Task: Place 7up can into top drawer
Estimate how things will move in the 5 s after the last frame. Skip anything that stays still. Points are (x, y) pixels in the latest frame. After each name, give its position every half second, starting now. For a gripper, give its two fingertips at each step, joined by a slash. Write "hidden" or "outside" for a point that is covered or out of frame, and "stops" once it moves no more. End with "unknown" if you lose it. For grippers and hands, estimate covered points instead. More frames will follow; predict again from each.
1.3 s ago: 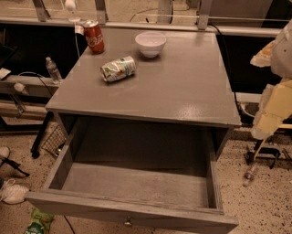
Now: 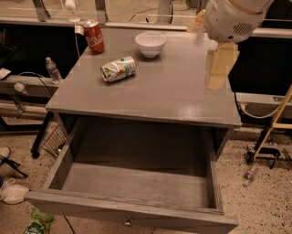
green and white 7up can: (118, 69) (118, 69) (118, 69) (118, 69) (118, 69) (118, 69) (118, 69) (118, 69) (118, 69) (121, 70) (125, 68)
robot gripper: (212, 92)/(189, 31) (186, 83)/(158, 28) (159, 74)/(128, 25) (135, 70)/(101, 27) (113, 74)/(83, 38) (114, 74)/(84, 39) (116, 77)/(87, 43) (123, 80)/(97, 48) (127, 84)/(109, 56) (126, 82)/(115, 61) (129, 79)/(122, 60)

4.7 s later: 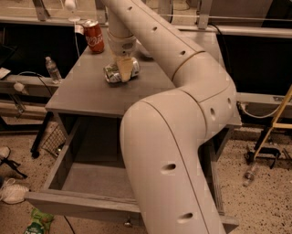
green and white 7up can: (121, 70) (128, 68) (136, 70) (142, 95) (147, 123) (150, 145) (149, 150) (148, 157) (145, 166) (144, 167) (140, 170)
robot gripper: (125, 82)/(117, 63) (130, 80)/(125, 61) (135, 83)/(134, 63) (141, 108)/(142, 87) (144, 138)/(147, 115) (145, 160)/(150, 137) (145, 164)/(150, 143) (144, 170)/(149, 149) (141, 179)/(147, 159) (141, 181)/(147, 158) (141, 186)/(148, 156)

